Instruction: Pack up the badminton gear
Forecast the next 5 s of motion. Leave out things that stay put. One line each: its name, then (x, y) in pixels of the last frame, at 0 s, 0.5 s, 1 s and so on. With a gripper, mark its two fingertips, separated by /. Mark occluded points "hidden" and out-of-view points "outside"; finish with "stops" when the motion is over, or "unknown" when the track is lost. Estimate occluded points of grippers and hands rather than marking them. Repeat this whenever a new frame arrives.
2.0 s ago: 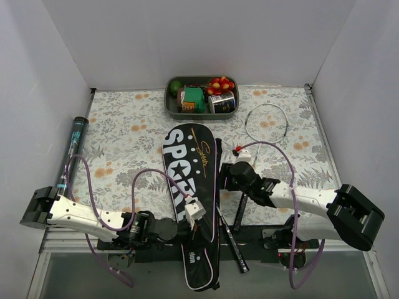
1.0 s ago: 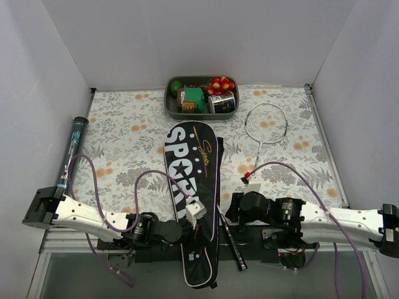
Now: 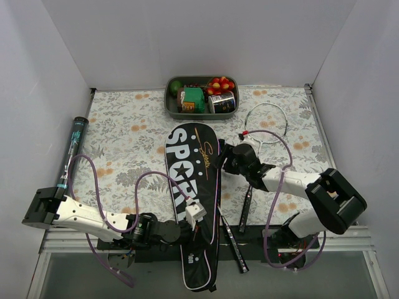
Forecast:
black SPORT racket bag: (194, 196) (193, 197) (192, 199) (192, 195) (194, 180) (196, 158) (204, 131) (209, 111) (207, 121) (207, 125) (206, 128)
badminton racket with black printed grip: (216, 202) (215, 202) (214, 203) (214, 198) (212, 183) (208, 164) (209, 140) (210, 122) (212, 134) (212, 138) (211, 140)
robot's left gripper: (211, 244)/(212, 246) (210, 245)/(211, 246) (209, 245)/(210, 246) (211, 249)/(212, 250) (216, 244)/(217, 245) (211, 214)/(213, 215) (204, 174)/(205, 175) (187, 158)/(188, 158) (191, 162)/(193, 162) (191, 166)/(193, 167) (191, 171)/(193, 171)
robot's right gripper: (214, 161)/(224, 164) (210, 154)/(219, 157) (211, 156)/(211, 156) (207, 146)/(207, 146) (205, 136)/(205, 136) (205, 108)/(205, 108) (219, 74)/(219, 74) (233, 81)/(234, 82) (228, 102)/(234, 107) (236, 127)/(243, 130) (215, 180)/(223, 181)

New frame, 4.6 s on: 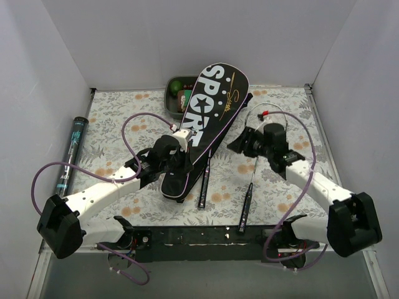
black SPORT racket bag: (207, 126) (206, 128) (207, 128) (206, 129) (206, 129) (207, 130) (206, 132) (203, 134) stops
robot's left gripper: (192, 166)/(193, 167) (191, 173)/(192, 173) (192, 174)/(193, 174) (191, 176)/(193, 176) (191, 177)/(193, 178) (191, 178)/(193, 178) (192, 180)/(194, 181) (196, 182)/(198, 182) stops
robot's right gripper: (228, 145)/(236, 148) (211, 182)/(219, 183) (203, 191)/(211, 192) (200, 191)/(205, 191) (197, 191)/(201, 192) (198, 192)/(198, 192) (196, 189)/(196, 189) (188, 187)/(188, 187) (184, 189)/(186, 189) (202, 179)/(209, 178) (244, 163)/(256, 165)

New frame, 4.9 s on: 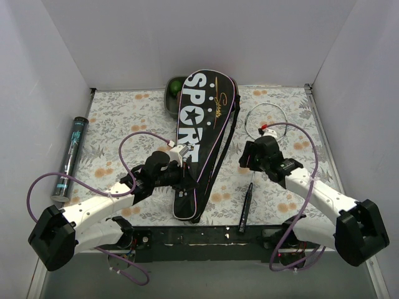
white-framed badminton racket: (257, 162) (257, 162) (256, 162) (258, 152) (254, 175) (245, 192) (234, 189) (225, 180) (218, 161) (209, 147) (206, 146)
robot's right gripper: (240, 161)/(252, 163) (252, 164)/(264, 167) (255, 165)/(255, 165) (259, 156)/(259, 156) (251, 179)/(251, 179) (245, 194)/(245, 194) (233, 192)/(233, 192) (221, 185)/(221, 185) (214, 163)/(214, 163) (210, 149)/(210, 149) (201, 145)/(210, 146)

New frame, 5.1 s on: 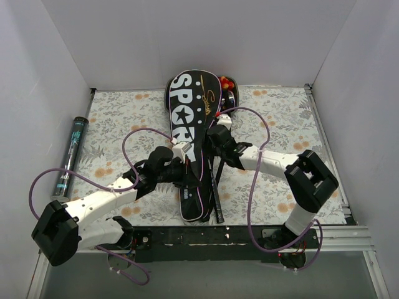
black SPORT racket bag: (196, 137) (196, 137) (196, 138) (196, 138) (196, 138) (194, 140) (189, 143) (189, 145) (188, 146) (191, 153) (190, 158)
robot's left gripper: (201, 183)/(202, 184) (201, 184)/(202, 185) (201, 184)/(202, 185) (200, 185)/(202, 185) (200, 185)/(201, 185) (200, 188)/(201, 188) (203, 192)/(204, 192) (203, 195)/(204, 196) (201, 196)/(203, 196) (203, 203)/(204, 204) (203, 209)/(204, 209)
robot's right gripper: (202, 146)/(212, 146) (221, 165)/(232, 164) (221, 199)/(229, 198) (214, 203)/(221, 202) (214, 204)/(218, 203) (214, 203)/(217, 202) (206, 199)/(209, 198) (197, 203)/(200, 203) (194, 205)/(200, 204) (212, 168)/(224, 166) (212, 134)/(224, 135)

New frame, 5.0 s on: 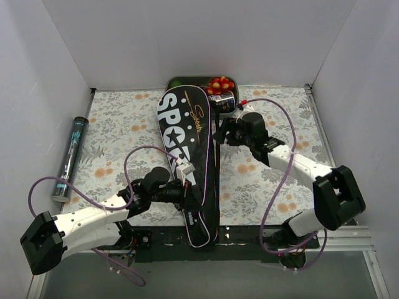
black SPORT racket bag: (190, 158) (188, 160) (187, 161) (198, 162) (215, 169) (230, 179) (230, 180) (229, 179) (225, 170) (218, 159) (210, 157)
robot's left gripper: (203, 208)/(204, 209) (203, 211)/(203, 212) (204, 211)/(204, 211) (199, 209)/(206, 214) (197, 203)/(207, 212) (205, 230)/(214, 241) (196, 220)/(207, 228) (195, 222)/(206, 229) (189, 205)/(199, 206) (181, 185)/(191, 182) (166, 179)/(177, 174)
robot's right gripper: (213, 136)/(225, 136) (204, 128)/(214, 128) (200, 124)/(201, 124) (212, 126)/(212, 126) (251, 133)/(251, 133) (268, 170)/(270, 172) (264, 162)/(273, 171) (259, 169)/(268, 175) (258, 170)/(267, 175) (259, 174)/(269, 178) (262, 172)/(273, 176)

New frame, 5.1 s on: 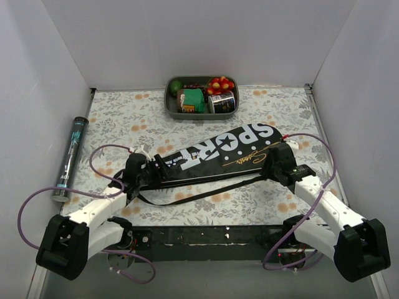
black SPORT racket bag: (208, 156) (207, 156) (209, 156) (211, 156) (211, 156) (214, 157) (218, 157) stops
robot's left gripper: (164, 177)/(175, 171) (168, 179)/(178, 174) (182, 163)/(190, 159) (201, 167)/(208, 164) (200, 169)/(207, 165) (199, 172)/(206, 169) (197, 173)/(204, 171) stops
robot's right gripper: (263, 171)/(273, 174) (265, 169)/(265, 169) (270, 170)/(270, 170) (275, 171)/(275, 171) (267, 173)/(267, 173) (271, 172)/(271, 172) (286, 175)/(286, 175) (287, 173)/(287, 173) (285, 168)/(285, 168) (282, 167)/(282, 167) (280, 166)/(284, 169)

